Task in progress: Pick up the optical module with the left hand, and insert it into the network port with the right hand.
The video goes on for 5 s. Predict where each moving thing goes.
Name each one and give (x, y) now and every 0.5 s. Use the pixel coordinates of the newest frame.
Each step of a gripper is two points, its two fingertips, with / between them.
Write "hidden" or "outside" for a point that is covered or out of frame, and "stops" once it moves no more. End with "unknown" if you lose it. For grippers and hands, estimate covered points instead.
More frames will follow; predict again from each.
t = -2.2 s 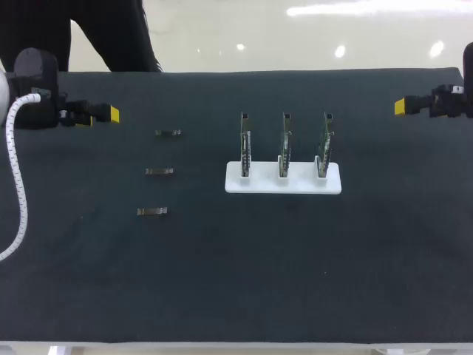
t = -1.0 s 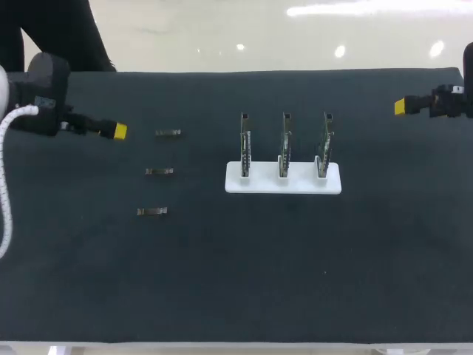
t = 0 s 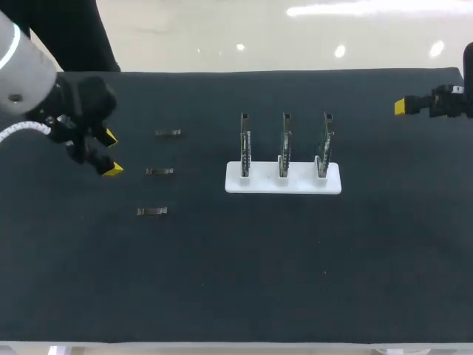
robot's left gripper: (111, 140)/(118, 175) (113, 139)/(120, 174) (113, 139)/(120, 174) (113, 139)/(120, 174) (113, 139)/(120, 174) (117, 157)/(111, 195) (129, 168)/(126, 202) (139, 177)/(137, 211) (140, 186)/(139, 221) (141, 192)/(139, 225) (141, 199)/(139, 223)
robot's right gripper: (399, 111)/(431, 114) (403, 111)/(431, 98) (376, 106)/(391, 76) (346, 98)/(353, 71) (340, 96)/(346, 70) stops

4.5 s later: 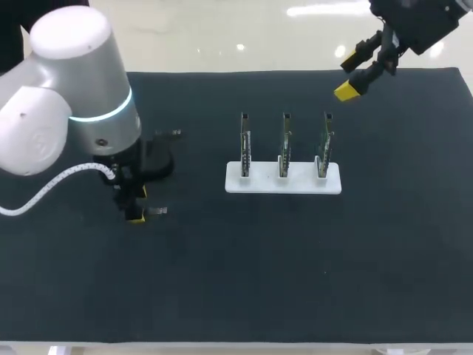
small metal optical module: (152, 212) (153, 211) (153, 210) (152, 192) (142, 166) (120, 142) (108, 132) (124, 119) (146, 104) (168, 89) (188, 86)
robot's left gripper: (141, 192)/(139, 225) (141, 199)/(139, 223) (142, 206)/(141, 221) (145, 196)/(146, 212) (131, 166)/(132, 182) (113, 144)/(113, 162) (107, 132)/(107, 149) (109, 125)/(109, 143) (136, 107)/(133, 125) (172, 92)/(169, 108) (207, 89)/(206, 105)

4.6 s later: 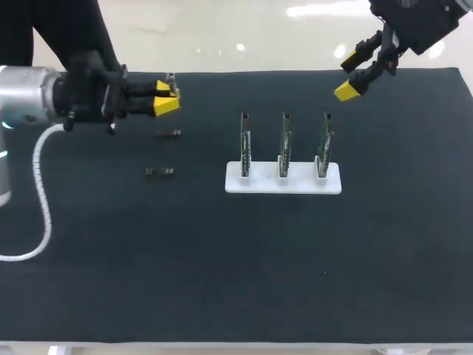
small metal optical module: (172, 86) (191, 87) (211, 87) (230, 88) stops
robot's left gripper: (179, 89)/(176, 106) (214, 89)/(213, 105) (233, 93)/(233, 108) stops
robot's right gripper: (340, 96)/(346, 70) (340, 96)/(346, 70) (340, 96)/(346, 70) (340, 96)/(346, 70) (340, 96)/(346, 70) (335, 96)/(340, 70) (304, 98)/(308, 68) (271, 88)/(280, 60) (258, 87)/(269, 62) (255, 84)/(263, 56) (244, 93)/(248, 58)

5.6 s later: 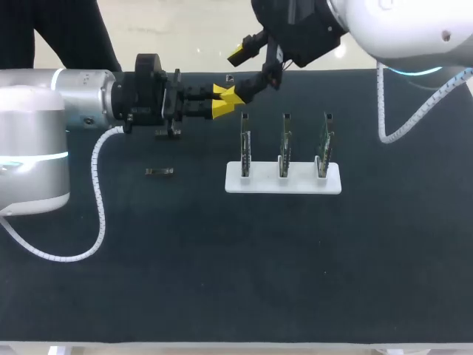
robot's left gripper: (233, 92)/(233, 108) (233, 92)/(233, 108) (233, 92)/(233, 108) (233, 92)/(233, 108) (233, 93)/(233, 108) (233, 93)/(233, 108) (233, 89)/(233, 112) (233, 83)/(232, 119) (205, 90)/(203, 125) (164, 97)/(153, 133) (159, 93)/(144, 127)
robot's right gripper: (226, 99)/(233, 64) (225, 94)/(230, 67) (224, 91)/(226, 74) (226, 90)/(228, 76) (223, 87)/(224, 78) (221, 83)/(222, 77) (221, 81)/(221, 75) stops

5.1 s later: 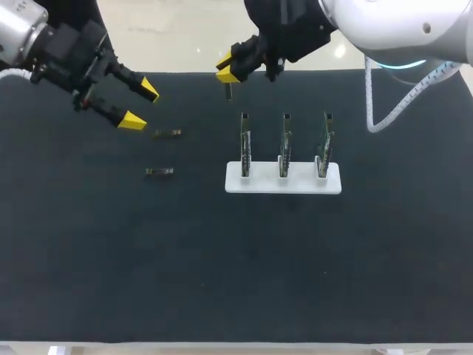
small metal optical module: (228, 87) (228, 87) (235, 87) (240, 98) (244, 103) (244, 103) (246, 102) (246, 104) (246, 107) (246, 110) (246, 112)
robot's right gripper: (221, 77)/(221, 71) (221, 77)/(221, 71) (229, 77)/(230, 71) (235, 90)/(236, 85) (240, 96)/(240, 90) (239, 94)/(239, 89) (241, 94)/(241, 88) (243, 95)/(242, 90) (242, 98)/(241, 92) stops

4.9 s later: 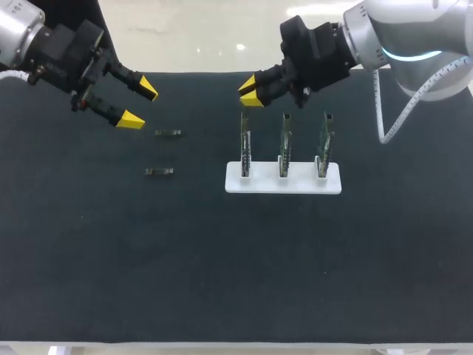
small metal optical module: (246, 112) (245, 115) (245, 119) stops
robot's right gripper: (243, 101)/(243, 95) (241, 102)/(241, 96) (241, 104)/(239, 84) (241, 95)/(239, 78) (240, 99)/(240, 98) (241, 103)/(241, 103) (242, 107)/(242, 107) (242, 110)/(242, 109) (242, 111)/(242, 110) (247, 91)/(246, 90) (273, 82)/(273, 81)

